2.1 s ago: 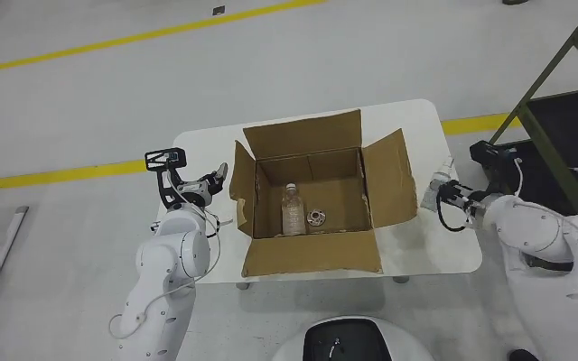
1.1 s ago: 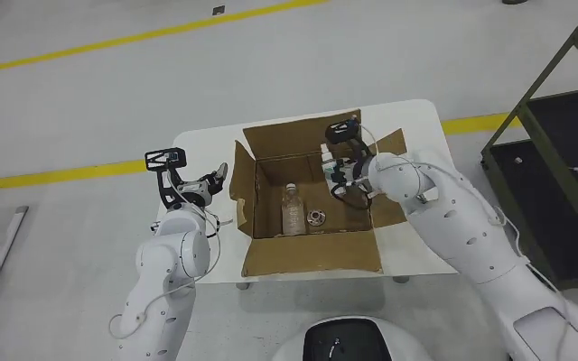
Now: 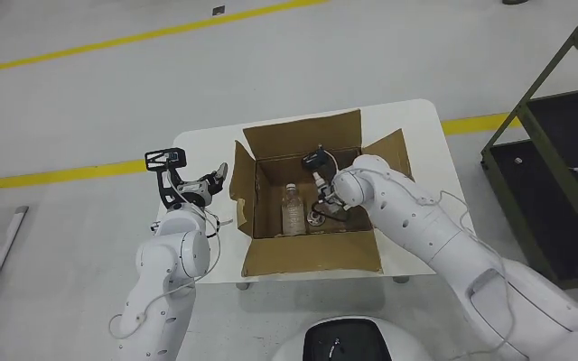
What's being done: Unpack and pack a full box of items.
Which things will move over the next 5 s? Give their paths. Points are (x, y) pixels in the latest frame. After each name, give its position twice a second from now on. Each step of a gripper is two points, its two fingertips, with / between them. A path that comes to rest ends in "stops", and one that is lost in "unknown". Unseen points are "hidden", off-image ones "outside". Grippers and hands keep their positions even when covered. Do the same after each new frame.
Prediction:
robot's left gripper: (173, 175)/(229, 166) (173, 175)/(229, 166) (173, 175)/(229, 166) (173, 175)/(229, 166) (173, 175)/(229, 166) (173, 175)/(229, 166) (173, 175)/(229, 166) (201, 172)/(219, 172) (256, 187)/(256, 187) (278, 202)/(279, 202) (280, 207)/(281, 208)
robot's right gripper: (318, 200)/(335, 191) (303, 160)/(334, 146) (457, 131)/(457, 131) (422, 181)/(423, 181) (362, 167)/(363, 167) (337, 184)/(337, 184) (340, 182)/(341, 182) (346, 184)/(347, 183) (351, 178)/(351, 178) (350, 184)/(351, 184) (351, 170)/(351, 170)

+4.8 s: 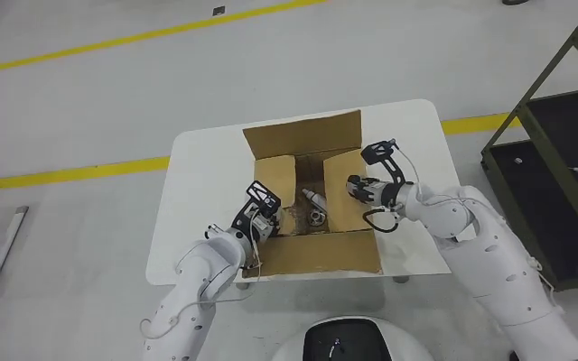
brown cardboard box: (311, 195) (311, 195) (311, 195) (311, 199) (312, 204) stops
robot's left gripper: (280, 206)/(280, 207) (270, 190)/(286, 204) (253, 180)/(296, 215) (253, 180)/(296, 215) (253, 180)/(296, 215) (253, 180)/(296, 215) (253, 180)/(296, 215) (253, 180)/(296, 215) (242, 171)/(289, 206) (102, 183)/(169, 220) (102, 183)/(169, 219)
robot's right gripper: (346, 185)/(346, 185) (384, 138)/(385, 138) (394, 132)/(394, 132) (381, 97)/(381, 97) (354, 104)/(355, 104) (346, 142)/(346, 142) (341, 159)/(341, 159) (340, 165)/(340, 165) (339, 162)/(339, 162) (341, 151)/(341, 151) (341, 155)/(341, 155)

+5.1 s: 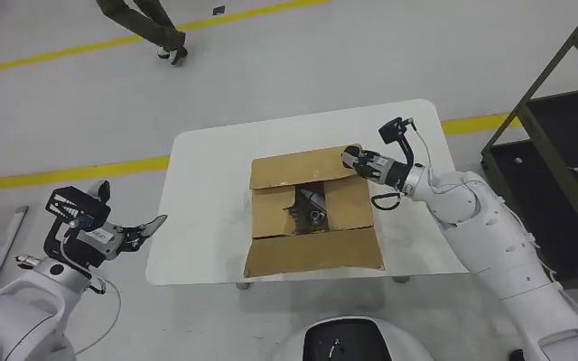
robot's left gripper: (102, 183)/(169, 219) (102, 183)/(169, 219) (118, 187)/(181, 224) (162, 200)/(211, 250) (194, 231)/(232, 285) (222, 242)/(253, 294) (222, 218)/(258, 269) (234, 187)/(270, 238) (244, 166)/(279, 211) (236, 171)/(271, 212) (237, 172)/(272, 212)
robot's right gripper: (341, 155)/(341, 155) (334, 162)/(335, 162) (325, 164)/(325, 164) (324, 166)/(324, 165) (324, 167)/(324, 167) (321, 168)/(321, 168) (317, 173)/(317, 173) (338, 135)/(338, 134) (358, 135)/(358, 135) (330, 171)/(331, 171) (328, 173)/(328, 172)

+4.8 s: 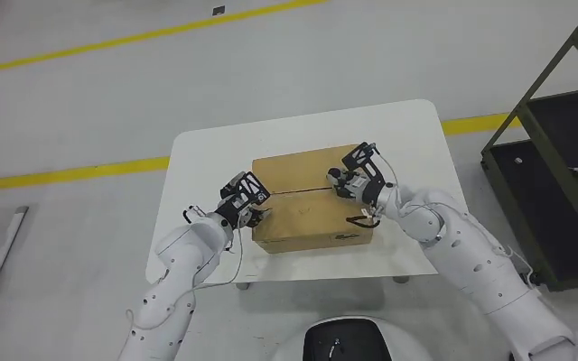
clear tape strip: hidden hidden (240, 211) (240, 211) (241, 209) (244, 200) (251, 192) (268, 185) (288, 184) (300, 186) (306, 187)
robot's left gripper: (237, 172)/(272, 212) (215, 167)/(259, 202) (201, 194)/(243, 221) (208, 200)/(248, 226) (216, 190)/(258, 212) (207, 177)/(254, 195) (211, 161)/(261, 181) (235, 143)/(286, 169) (271, 138)/(317, 173) (313, 144)/(353, 185) (271, 137)/(317, 171)
robot's right gripper: (327, 176)/(327, 176) (326, 176)/(326, 175) (324, 177)/(325, 176) (324, 177)/(324, 177) (323, 177)/(323, 177) (322, 175)/(322, 175) (321, 177)/(322, 177) (326, 171)/(327, 171) (374, 148)/(374, 148) (401, 156)/(401, 156) (383, 157)/(397, 153)

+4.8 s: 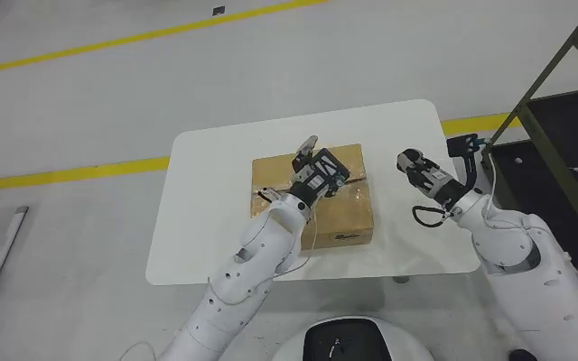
robot's left gripper: (307, 135)/(349, 176) (223, 157)/(272, 185) (207, 174)/(257, 199) (207, 174)/(257, 199) (207, 174)/(257, 199) (207, 174)/(257, 199) (207, 174)/(257, 199) (207, 174)/(257, 199) (229, 166)/(268, 188) (279, 181)/(280, 181) (284, 184)/(284, 184)
robot's right gripper: (396, 156)/(399, 155) (376, 161)/(403, 151) (364, 149)/(386, 147) (348, 165)/(357, 164) (348, 173)/(357, 170) (347, 179)/(350, 177) (348, 173)/(348, 173) (348, 168)/(349, 168) (348, 171)/(348, 171) (349, 171)/(349, 171) (347, 168)/(360, 161)

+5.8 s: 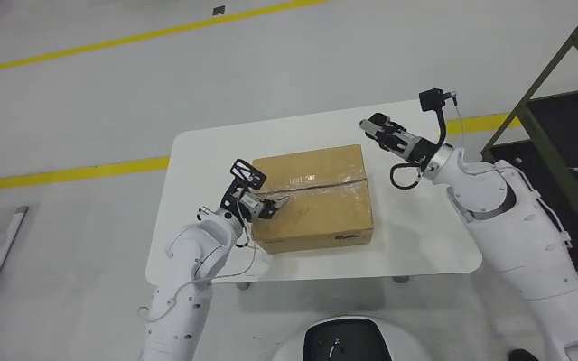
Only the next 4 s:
robot's left gripper: (247, 170)/(291, 201) (184, 183)/(235, 199) (181, 185)/(233, 201) (181, 185)/(233, 201) (181, 185)/(233, 201) (181, 185)/(233, 201) (167, 183)/(221, 189) stops
robot's right gripper: (359, 123)/(368, 122) (306, 172)/(306, 172) (309, 177)/(309, 176) (316, 181)/(316, 181) (337, 175)/(337, 174) (365, 139)/(366, 139) (437, 152)/(438, 152) (417, 164)/(466, 150) (417, 165)/(467, 150)

